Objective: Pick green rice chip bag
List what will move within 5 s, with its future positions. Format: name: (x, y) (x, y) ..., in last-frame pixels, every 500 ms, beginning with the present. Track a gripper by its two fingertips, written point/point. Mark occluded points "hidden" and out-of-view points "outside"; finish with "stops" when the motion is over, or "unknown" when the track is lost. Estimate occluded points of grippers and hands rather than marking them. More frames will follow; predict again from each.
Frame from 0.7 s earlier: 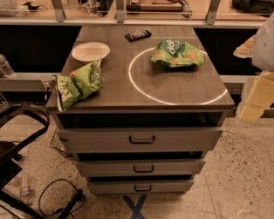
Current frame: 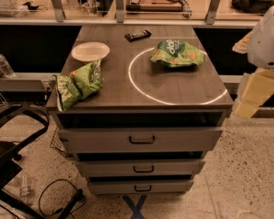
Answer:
robot gripper with yellow fingers: (236, 121)/(233, 49) (214, 90)/(213, 21) (204, 72)/(203, 7) (199, 61)/(198, 2) (192, 62)/(190, 8) (184, 70)/(181, 20) (176, 77)/(171, 32) (172, 77)/(167, 41) (170, 71)/(166, 47) (168, 66)/(166, 52) (167, 64)/(165, 52)

